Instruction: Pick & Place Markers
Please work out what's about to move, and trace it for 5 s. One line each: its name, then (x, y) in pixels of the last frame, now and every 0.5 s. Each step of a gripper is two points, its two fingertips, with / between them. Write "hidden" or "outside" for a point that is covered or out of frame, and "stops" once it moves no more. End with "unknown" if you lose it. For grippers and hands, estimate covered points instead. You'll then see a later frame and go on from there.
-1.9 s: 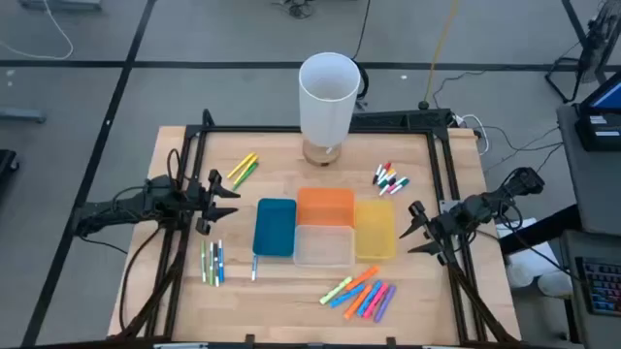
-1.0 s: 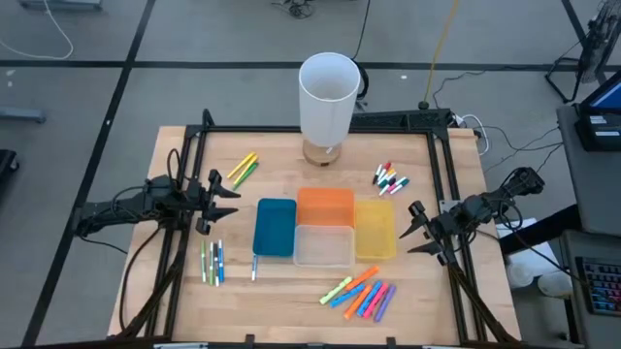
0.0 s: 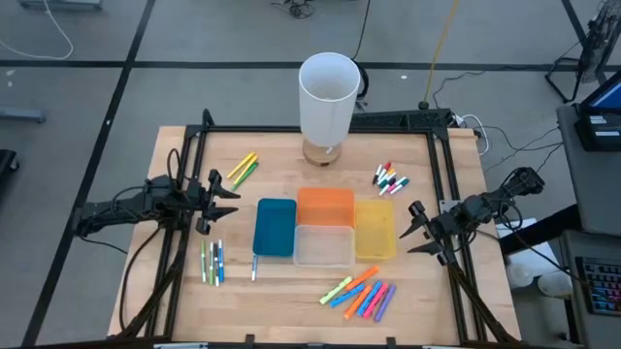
robot's right gripper: (403, 253)/(397, 241) (404, 253)/(397, 241) (403, 253)/(397, 241) (403, 253)/(397, 241) (404, 253)/(397, 241) (406, 252)/(398, 241) (428, 236)/(418, 225) (399, 255)/(392, 243) (391, 297)/(380, 277) (397, 315)/(387, 297) (404, 304)/(393, 289)

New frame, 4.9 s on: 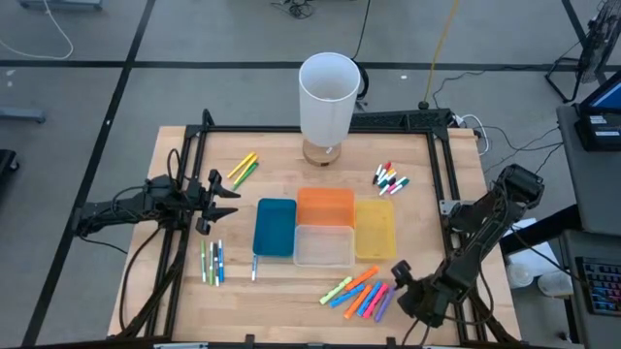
purple marker: (385, 303) (385, 303) (386, 303) (386, 302) (384, 302) (382, 301) (392, 317) (394, 325) (370, 284) (349, 244) (341, 218)
orange marker: (358, 302) (358, 302) (358, 302) (357, 302) (356, 300) (356, 300) (348, 291) (351, 294) stops
robot's right gripper: (405, 305)/(395, 290) (402, 310)/(389, 297) (402, 308)/(389, 296) (398, 309)/(387, 295) (392, 300)/(384, 287) (389, 297)/(386, 292) (400, 316)/(397, 313) (397, 323)/(393, 319) (371, 295)/(369, 291) (349, 235)/(348, 231) (345, 222)/(345, 218)

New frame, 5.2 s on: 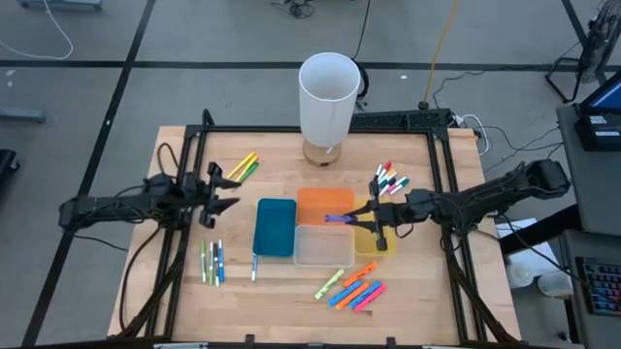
purple marker: (341, 218) (328, 214) (310, 208) (319, 210) (320, 214) (320, 214) (320, 212) (309, 210) (282, 209) (267, 212) (269, 222)
robot's left gripper: (243, 184)/(242, 198) (274, 198)/(273, 214) (306, 208)/(303, 224) (317, 208)/(314, 224) (318, 201)/(316, 217) (320, 206)/(317, 222) (325, 203)/(323, 218) (316, 199)/(316, 204) (279, 210)/(280, 212) (271, 208)/(275, 213) (274, 200)/(277, 211)
robot's right gripper: (345, 221)/(344, 217) (328, 218)/(328, 214) (315, 212)/(315, 207) (315, 209)/(316, 205) (315, 215)/(316, 211) (315, 211)/(315, 207) (315, 212)/(315, 207) (316, 213)/(317, 205) (336, 220)/(340, 207) (343, 241)/(345, 227) (364, 293)/(361, 280)

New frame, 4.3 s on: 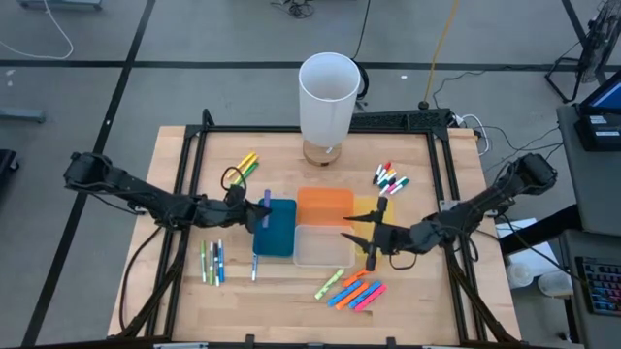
purple marker: (266, 208) (268, 218) (271, 227) (274, 237) stops
pink marker: (371, 298) (371, 299) (371, 300) (372, 301) (374, 303) (368, 313) (357, 302) (346, 285) (337, 271) (336, 268) (307, 249)
robot's left gripper: (271, 208)/(273, 211) (274, 203)/(277, 212) (274, 199)/(276, 210) (272, 200)/(275, 210) (275, 204)/(279, 213) (280, 204)/(282, 216) (309, 242)/(306, 263) (339, 260)/(337, 281) (342, 261)/(340, 282) (344, 259)/(342, 273) (333, 252)/(334, 258)
robot's right gripper: (341, 233)/(344, 220) (353, 267)/(353, 253) (376, 306)/(371, 294) (379, 304)/(374, 294) (382, 302)/(381, 299) (374, 317)/(372, 314) (342, 284)/(341, 280) (340, 275)/(339, 271) (338, 271)/(338, 268) (337, 268)/(336, 265) (337, 267)/(336, 253)

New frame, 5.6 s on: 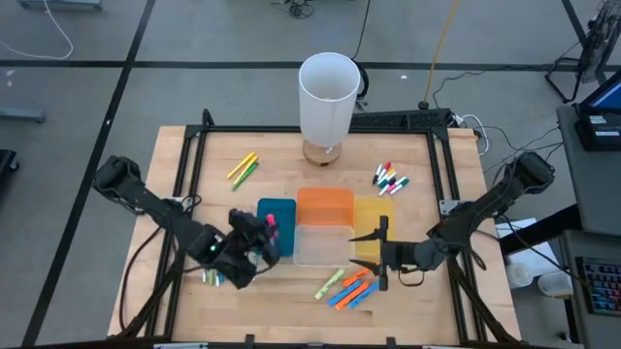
pink marker: (273, 227) (276, 225) (279, 223) (282, 224) stops
blue marker: (365, 295) (365, 295) (365, 295) (366, 296) (367, 297) (362, 297) (356, 296) (349, 295) stops
robot's left gripper: (277, 219)/(280, 221) (272, 219)/(276, 221) (276, 214)/(285, 221) (309, 240)/(308, 258) (305, 256)/(302, 275) (305, 256)/(302, 275) (305, 255)/(303, 274) (323, 276)/(319, 295) (355, 285)/(352, 304) (361, 290)/(359, 305) (352, 296)/(351, 301)
robot's right gripper: (350, 259)/(350, 241) (359, 262)/(358, 245) (362, 284)/(359, 267) (367, 305)/(361, 290) (368, 305)/(362, 292) (373, 302)/(372, 298) (379, 325)/(377, 322) (350, 299)/(349, 295) (347, 293)/(346, 289) stops

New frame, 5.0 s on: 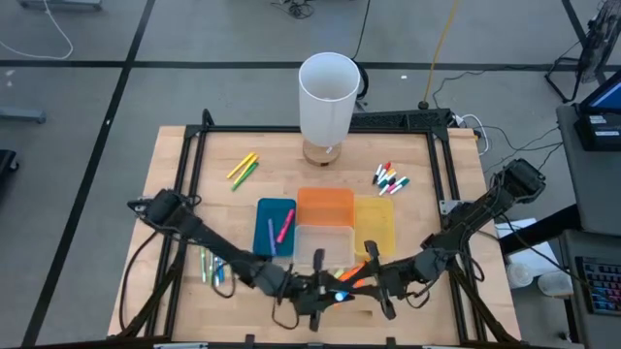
blue marker: (344, 293) (303, 257) (307, 273) (275, 222) (274, 227) (283, 232) (289, 236) stops
orange marker: (349, 293) (350, 294) (351, 296) (351, 296) (351, 296) (351, 296) (352, 296) (354, 299) (355, 301) (363, 303) (359, 312)
robot's left gripper: (352, 296)/(351, 301) (301, 234)/(304, 238) (322, 275)/(321, 280) (278, 212)/(279, 215) (278, 215)/(282, 222) (282, 213)/(284, 229) (284, 224)/(281, 242) stops
robot's right gripper: (348, 295)/(346, 287) (350, 276)/(348, 256) (355, 274)/(354, 257) (356, 274)/(354, 257) (355, 272)/(354, 256) (359, 296)/(354, 280) (358, 310)/(352, 297) (358, 302)/(354, 292) (365, 299)/(363, 294) (367, 304)/(366, 301) (364, 320)/(362, 316)

